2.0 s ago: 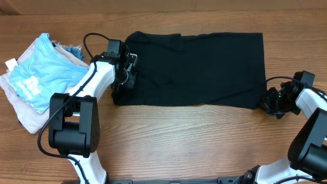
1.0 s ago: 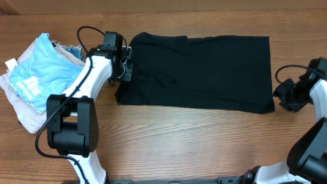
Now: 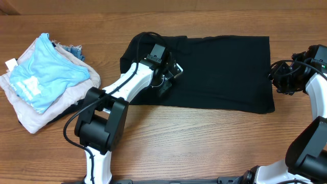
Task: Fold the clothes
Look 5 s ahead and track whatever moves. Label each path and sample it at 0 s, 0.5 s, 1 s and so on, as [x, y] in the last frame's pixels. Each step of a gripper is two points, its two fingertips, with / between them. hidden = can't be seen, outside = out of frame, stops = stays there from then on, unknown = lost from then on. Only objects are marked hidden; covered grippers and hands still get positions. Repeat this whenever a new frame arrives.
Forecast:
robot's left gripper: [163, 86]/[163, 86] [163, 60]/[163, 60] [168, 85]/[168, 85] [165, 82]/[165, 82] [156, 57]/[160, 61] [157, 36]/[169, 41] [176, 40]/[184, 47] [175, 43]/[177, 44] [165, 32]/[166, 32] [160, 35]/[161, 35] [160, 35]/[160, 35]
robot's right gripper: [265, 75]/[272, 82] [265, 76]/[272, 83] [264, 76]/[272, 83] [264, 76]/[272, 83] [264, 76]/[272, 83] [256, 68]/[267, 77] [254, 74]/[265, 83] [254, 74]/[265, 83] [258, 67]/[268, 75] [265, 30]/[276, 38] [259, 36]/[270, 44]

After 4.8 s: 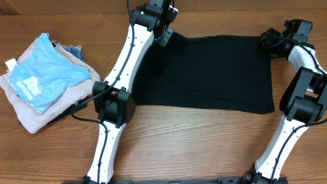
black t-shirt: [197, 72] [197, 72] [197, 74] [197, 78] [198, 83] stops
robot's left gripper: [160, 35]/[160, 35] [160, 36]/[160, 36] [154, 34]/[154, 34] [142, 47]/[142, 47] [142, 56]/[142, 56] [148, 67]/[151, 69] [139, 48]/[155, 54] [167, 68]/[170, 69] [172, 83]/[176, 86] [165, 68]/[168, 70] [170, 89]/[170, 89]
robot's right gripper: [261, 37]/[272, 45] [258, 39]/[262, 43] [262, 42]/[262, 42] [269, 53]/[269, 53] [266, 66]/[266, 66] [265, 69]/[266, 71] [276, 60]/[283, 68] [272, 62]/[279, 71] stops

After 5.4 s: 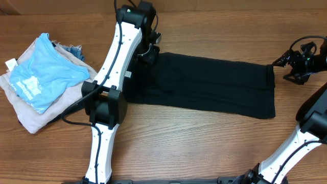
black t-shirt: [198, 83] [198, 83] [198, 83] [199, 83] [200, 83] [198, 83] [189, 81] [181, 81] stops
robot's left gripper: [148, 66]/[149, 66] [161, 96]/[161, 96] [126, 64]/[128, 64] [116, 46]/[119, 46] [116, 47]/[119, 47] [116, 47]/[119, 47] [114, 37]/[118, 37] [114, 38]/[118, 38] [114, 36]/[118, 36] stops
robot's right gripper: [273, 65]/[284, 77] [273, 66]/[285, 78] [270, 78]/[284, 89] [253, 83]/[261, 88] [267, 93]/[267, 93] [274, 83]/[274, 83] [216, 77]/[216, 77] [200, 84]/[204, 85] [181, 78]/[190, 80] [222, 69]/[235, 75] [207, 87]/[208, 88]

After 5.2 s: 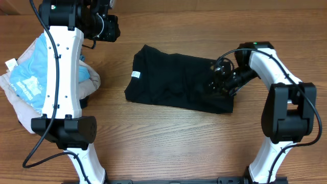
robot's left gripper: [113, 33]/[119, 33] [113, 32]/[119, 32] [113, 31]/[122, 31] [114, 31]/[123, 31] [114, 31]/[123, 31] [114, 31]/[123, 31] [114, 31]/[123, 31] [114, 31]/[123, 31] [114, 30]/[123, 30] [118, 34]/[126, 34] [184, 80]/[191, 82]
robot's right gripper: [203, 96]/[204, 97] [193, 98]/[196, 99] [189, 79]/[197, 81] [184, 82]/[194, 84] [191, 82]/[201, 83] [176, 83]/[190, 82] [187, 85]/[189, 85] [193, 70]/[193, 70] [196, 62]/[196, 62] [215, 72]/[230, 74] [239, 58]/[259, 67]

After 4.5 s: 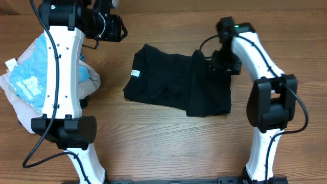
black t-shirt: [179, 82] [179, 82] [179, 82] [179, 82] [179, 81] [179, 81] [179, 81] [179, 81] [179, 81] [175, 79] [170, 76]
robot's left gripper: [118, 34]/[126, 34] [184, 80]/[191, 82] [184, 103]/[191, 101] [184, 99]/[192, 96] [193, 96]/[193, 96] [182, 84]/[187, 84] [184, 87]/[184, 87] [182, 59]/[194, 61] [188, 64]/[196, 67] [193, 61]/[196, 62] [180, 52]/[180, 52]
robot's right gripper: [215, 72]/[230, 74] [239, 58]/[259, 67] [238, 58]/[257, 67] [238, 58]/[256, 67] [238, 59]/[256, 67] [235, 83]/[249, 89] [218, 110]/[221, 111] [223, 112]/[225, 113] [213, 101]/[220, 104] [215, 100]/[220, 102] [222, 106]/[225, 107]

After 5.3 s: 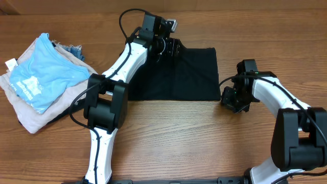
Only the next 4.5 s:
black t-shirt: [167, 74] [167, 74] [165, 74] [165, 74] [168, 75] [177, 77] [181, 79] [182, 79] [170, 80] [152, 82]
robot's left gripper: [174, 48]/[184, 49] [183, 69]/[187, 69] [171, 71]/[175, 72] [159, 54]/[172, 54] [125, 46]/[141, 41] [123, 64]/[140, 59] [130, 80]/[144, 78] [145, 80]/[155, 79] [151, 88]/[151, 88] [125, 61]/[125, 61]
robot's right gripper: [222, 106]/[226, 108] [211, 86]/[217, 87] [214, 95]/[215, 96] [214, 81]/[223, 83] [209, 91]/[209, 91] [213, 92]/[226, 96] [218, 79]/[234, 85] stops

